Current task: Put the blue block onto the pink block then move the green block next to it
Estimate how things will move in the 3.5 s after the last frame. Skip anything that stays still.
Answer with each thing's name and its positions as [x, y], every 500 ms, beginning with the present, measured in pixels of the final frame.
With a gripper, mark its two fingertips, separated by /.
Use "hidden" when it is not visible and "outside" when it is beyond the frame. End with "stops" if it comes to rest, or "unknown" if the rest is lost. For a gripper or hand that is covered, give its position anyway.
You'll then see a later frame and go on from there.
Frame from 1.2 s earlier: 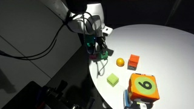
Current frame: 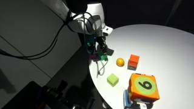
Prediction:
gripper: [105, 55]/[101, 49] [104, 52]/[101, 46] [103, 49]/[99, 43] [101, 49]/[94, 43] [100, 48]/[92, 43] [99, 42]/[90, 36] [96, 35]/[86, 30] [92, 33]/[81, 27]

